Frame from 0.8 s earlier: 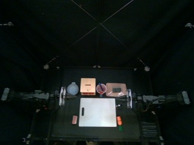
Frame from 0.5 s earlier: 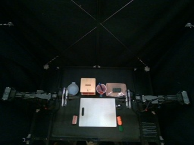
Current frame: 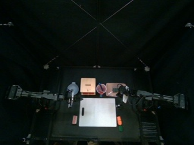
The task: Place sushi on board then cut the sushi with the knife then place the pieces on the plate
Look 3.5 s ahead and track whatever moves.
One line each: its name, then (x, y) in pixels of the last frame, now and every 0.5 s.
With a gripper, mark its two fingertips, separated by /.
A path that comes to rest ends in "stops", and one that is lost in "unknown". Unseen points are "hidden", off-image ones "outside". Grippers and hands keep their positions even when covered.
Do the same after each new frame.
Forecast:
dark green sushi roll: (117, 90) (117, 90) (117, 90) (117, 90) (117, 90) (117, 91) (115, 96) (112, 103)
right gripper: (115, 95)/(117, 92) (113, 94)/(114, 87) (114, 93)/(115, 87) (115, 93)/(116, 87) (115, 93)/(116, 88) (115, 93)/(116, 89) (113, 97)/(114, 94) (111, 105)/(111, 101)

